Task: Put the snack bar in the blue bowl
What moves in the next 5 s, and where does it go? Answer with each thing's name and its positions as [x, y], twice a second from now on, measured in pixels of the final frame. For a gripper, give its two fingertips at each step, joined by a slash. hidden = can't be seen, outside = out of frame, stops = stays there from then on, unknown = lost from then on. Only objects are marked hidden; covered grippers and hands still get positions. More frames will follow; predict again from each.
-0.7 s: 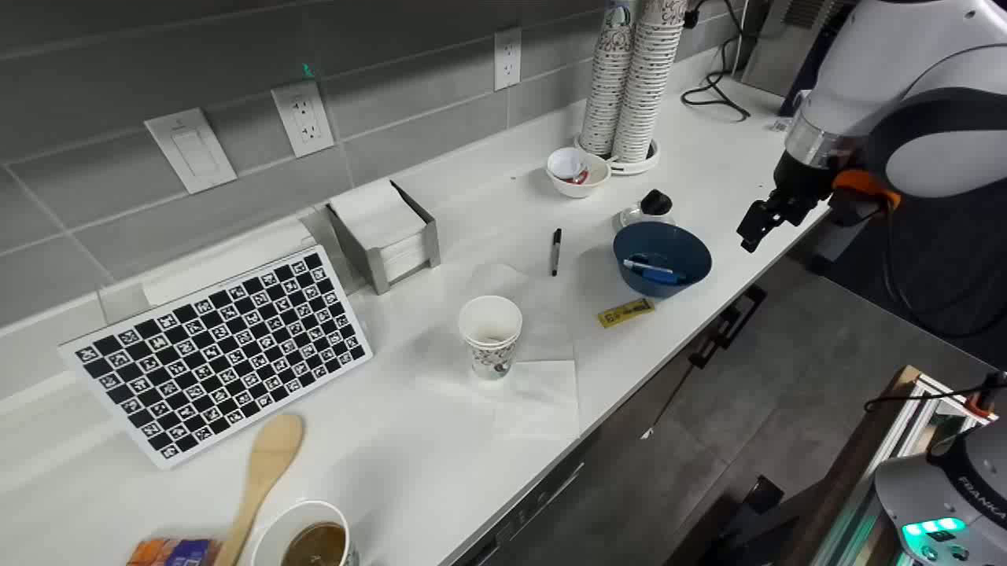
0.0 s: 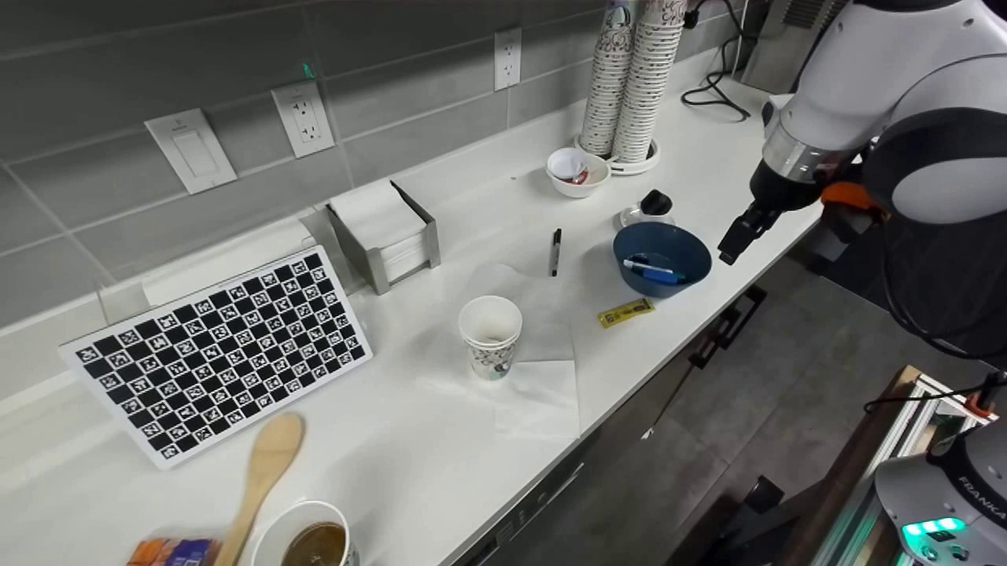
yellow snack bar: [625, 313] [625, 313] [625, 313] [625, 313] [625, 313] [625, 313] [624, 311] [620, 298] [614, 265] [613, 234] [667, 230]
gripper: [760, 225]/[726, 257] [682, 224]/[666, 269] [645, 241]/[642, 286] [639, 271]/[652, 317] [620, 301]/[644, 343] [592, 302]/[613, 341] [600, 301]/[615, 324] [604, 310]/[607, 314] [588, 318]/[589, 319] [592, 232]/[592, 233] [646, 228]/[646, 228]

